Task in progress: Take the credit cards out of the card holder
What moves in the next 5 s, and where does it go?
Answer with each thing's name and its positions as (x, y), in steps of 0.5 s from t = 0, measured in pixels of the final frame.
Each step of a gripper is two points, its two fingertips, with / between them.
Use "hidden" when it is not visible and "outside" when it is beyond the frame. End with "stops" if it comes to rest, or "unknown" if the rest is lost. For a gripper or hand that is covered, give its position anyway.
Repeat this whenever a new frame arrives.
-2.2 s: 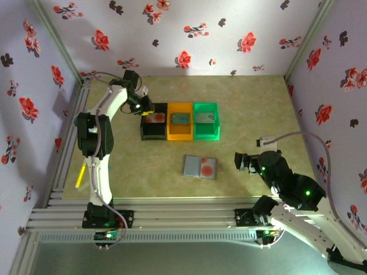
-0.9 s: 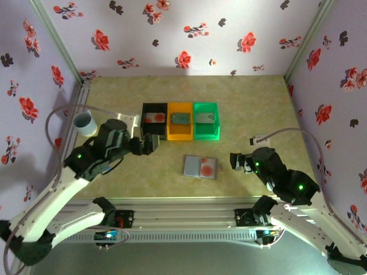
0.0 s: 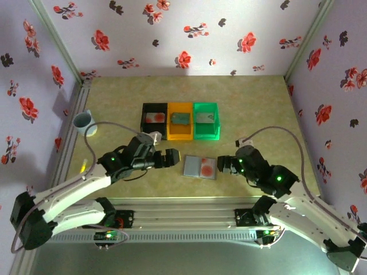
robot's left gripper: (161, 158)/(178, 156) (174, 163)/(191, 159) (185, 166)/(200, 162) (191, 167)/(205, 164) (194, 167)/(207, 164) (197, 166)/(208, 163) (200, 164)/(208, 162) (200, 165)/(207, 164) stops
robot's right gripper: (221, 158)/(240, 158) (217, 164)/(225, 165) (216, 167)/(220, 168) (216, 168)/(219, 169) (215, 169)/(217, 170) (215, 170)/(216, 170) (215, 170)/(215, 170) stops

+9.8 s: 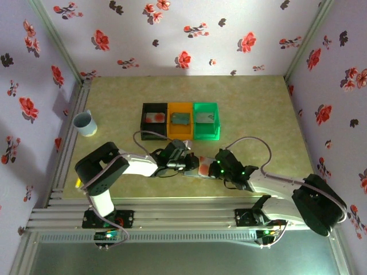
white card with red circles: (204, 166) (202, 165) (200, 165) (197, 164) (196, 163) (196, 162) (197, 160) (199, 160) stops
robot's left gripper: (200, 163)/(200, 163) (198, 163)/(198, 163) (195, 161)/(195, 161) (193, 161)/(193, 161) (191, 159)/(191, 159) (189, 159)/(189, 159) (192, 156)/(192, 156) (194, 157)/(194, 157) stops
robot's right gripper: (211, 168)/(211, 168) (212, 167)/(212, 167) (213, 167)/(213, 167) (213, 167)/(213, 167) (212, 167)/(212, 167) (206, 163)/(214, 165) (203, 164)/(209, 165) stops

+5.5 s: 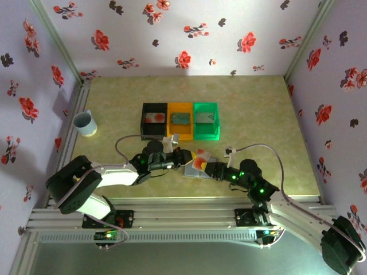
white card with red circles: (201, 160) (202, 160) (202, 160) (201, 161) (198, 167) (191, 173) (186, 179) (184, 181) (183, 180) (182, 177) (179, 164)
robot's left gripper: (196, 156)/(196, 156) (197, 156)/(197, 156) (197, 156)/(197, 156) (195, 157)/(196, 156) (179, 151)/(186, 150) (169, 165)/(179, 167) (176, 173)/(183, 175) (178, 176)/(180, 177) (179, 178)/(179, 178) (178, 177)/(178, 177) (174, 163)/(174, 163)
robot's right gripper: (203, 164)/(206, 164) (203, 164)/(206, 163) (205, 163)/(205, 163) (206, 163)/(206, 163) (204, 169)/(204, 169) (194, 177)/(194, 177) (190, 181)/(190, 181) (188, 183)/(188, 183) (188, 184)/(188, 184) (192, 180)/(196, 174) (199, 172)/(205, 166)

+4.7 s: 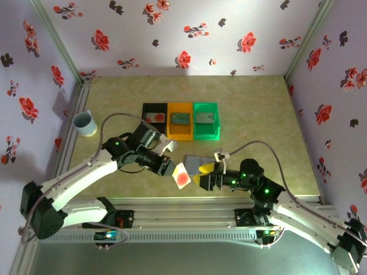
white card with red circles: (181, 176) (180, 163) (180, 159) (182, 159) (183, 159) (184, 158) (187, 158) (189, 163) (187, 172) (185, 174) (184, 175)
robot's left gripper: (176, 173)/(176, 173) (174, 161)/(174, 161) (174, 159)/(174, 159) (176, 160)/(176, 160) (177, 160)/(177, 160) (176, 160)/(177, 159) (171, 161)/(176, 159) (158, 157)/(166, 157) (162, 162)/(170, 162) (170, 167)/(174, 167) (174, 170)/(177, 170)
robot's right gripper: (195, 177)/(200, 169) (200, 170)/(204, 165) (196, 166)/(199, 164) (193, 165)/(195, 164) (189, 163)/(190, 162) (190, 162)/(190, 162) (194, 162)/(194, 162) (196, 166)/(196, 166) (194, 174)/(194, 174) (194, 176)/(194, 176) (192, 176)/(192, 176)

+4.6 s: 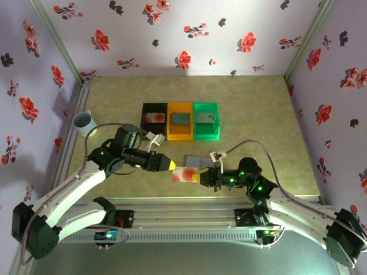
white card with red circles: (185, 175) (184, 175) (183, 176) (181, 176) (177, 170) (167, 158) (153, 147) (144, 131) (148, 122) (151, 114) (156, 115)
robot's left gripper: (171, 167)/(175, 167) (175, 171)/(177, 171) (176, 172)/(176, 172) (175, 172)/(175, 172) (171, 167)/(171, 167) (161, 155)/(161, 155) (148, 145)/(148, 145) (141, 129)/(141, 129) (144, 119)/(144, 119) (149, 111)/(149, 111) (154, 112)/(154, 112)
robot's right gripper: (193, 176)/(193, 176) (191, 177)/(191, 177) (191, 177)/(191, 177) (192, 175)/(192, 174) (194, 171)/(199, 167) (203, 159)/(218, 154) (228, 148)/(250, 144) (242, 150)/(266, 148) (241, 152)/(265, 149) (240, 152)/(263, 149) (238, 153)/(261, 149)

